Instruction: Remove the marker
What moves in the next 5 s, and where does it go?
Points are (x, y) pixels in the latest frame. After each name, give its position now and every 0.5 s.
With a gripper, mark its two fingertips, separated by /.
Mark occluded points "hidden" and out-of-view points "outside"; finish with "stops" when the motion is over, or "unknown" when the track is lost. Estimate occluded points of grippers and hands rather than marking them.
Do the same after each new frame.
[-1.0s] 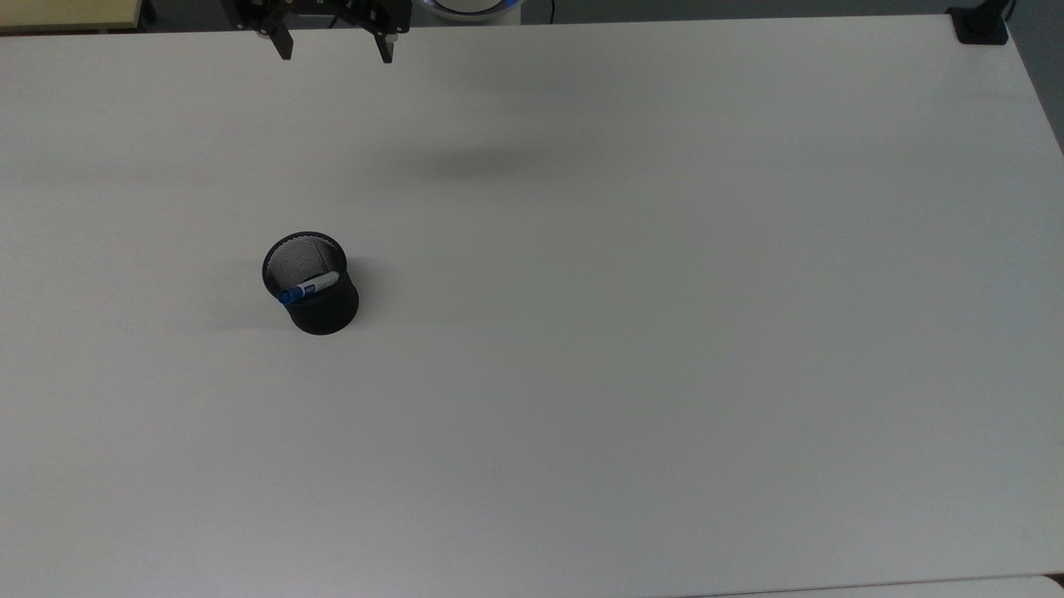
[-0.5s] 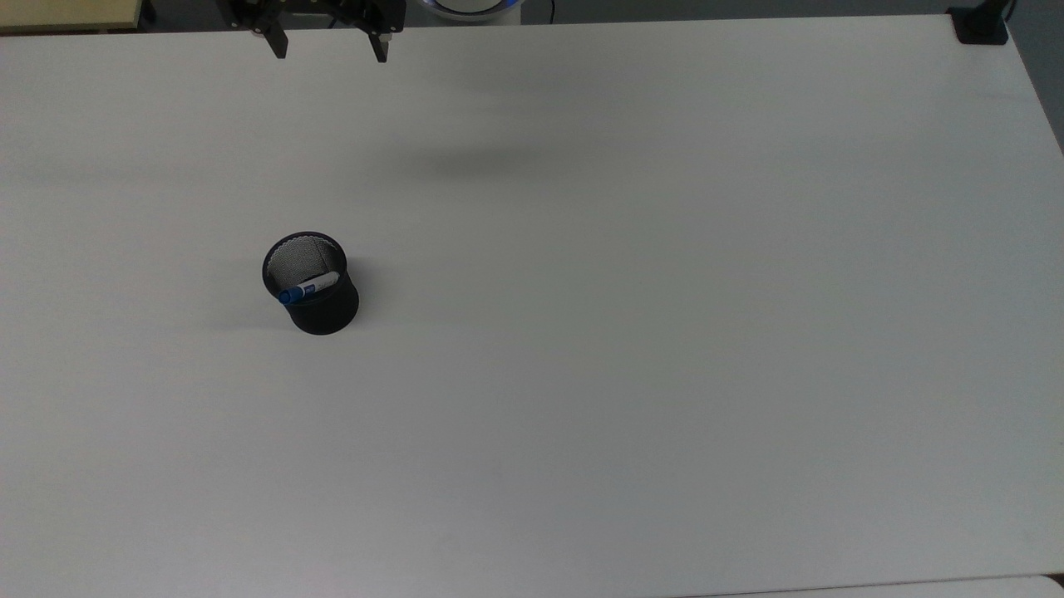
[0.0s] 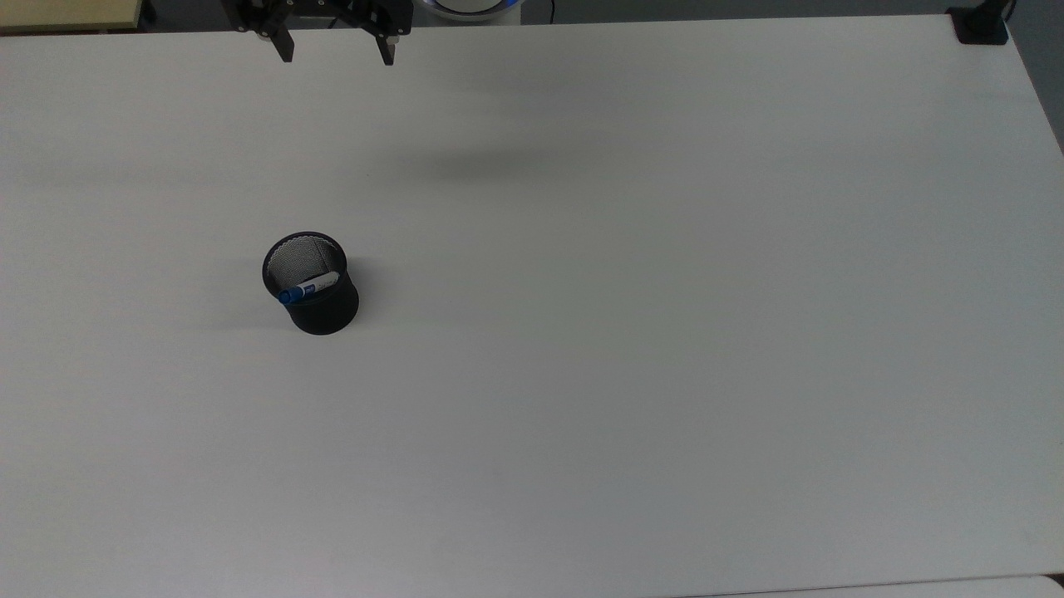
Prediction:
white marker with blue cap: (309, 289) (309, 289) (309, 289) (309, 289) (309, 289) (308, 289) (293, 287) (301, 259) (401, 211) (533, 205) (546, 236)
gripper: (295, 54)/(387, 57) (262, 97)/(356, 104) (230, 197)/(319, 208) (227, 249)/(297, 257) (242, 276)/(295, 281) (266, 295)/(302, 298) (273, 301)/(288, 302) (248, 262)/(265, 264) (378, 224)/(395, 223) (529, 236)/(544, 235) (538, 258)/(559, 257)

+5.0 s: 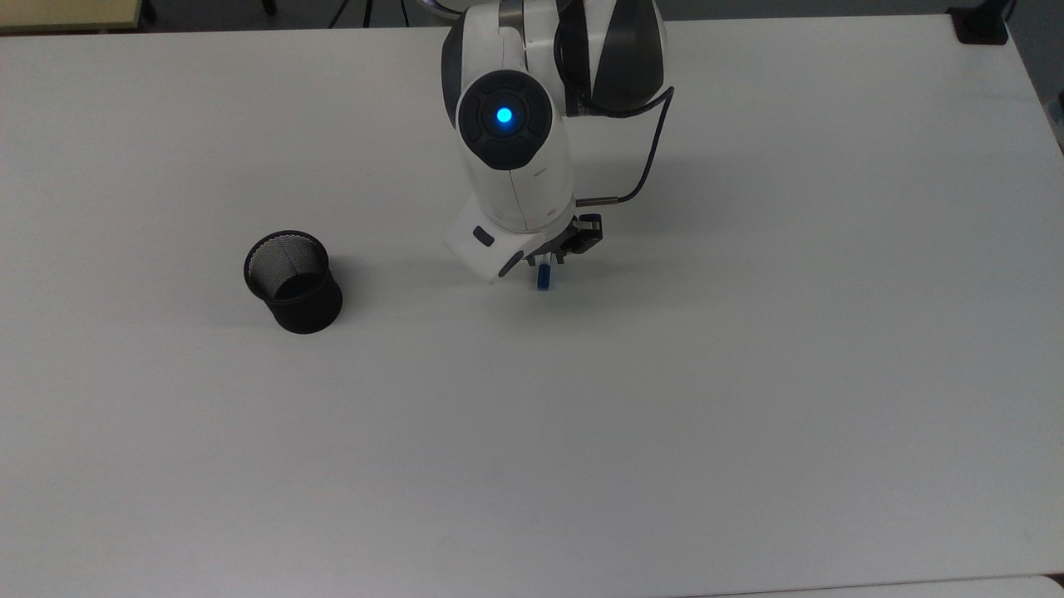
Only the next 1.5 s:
gripper: (536, 259)/(561, 257) (512, 260)/(580, 254) (405, 190)/(491, 199) (317, 94)/(404, 111)

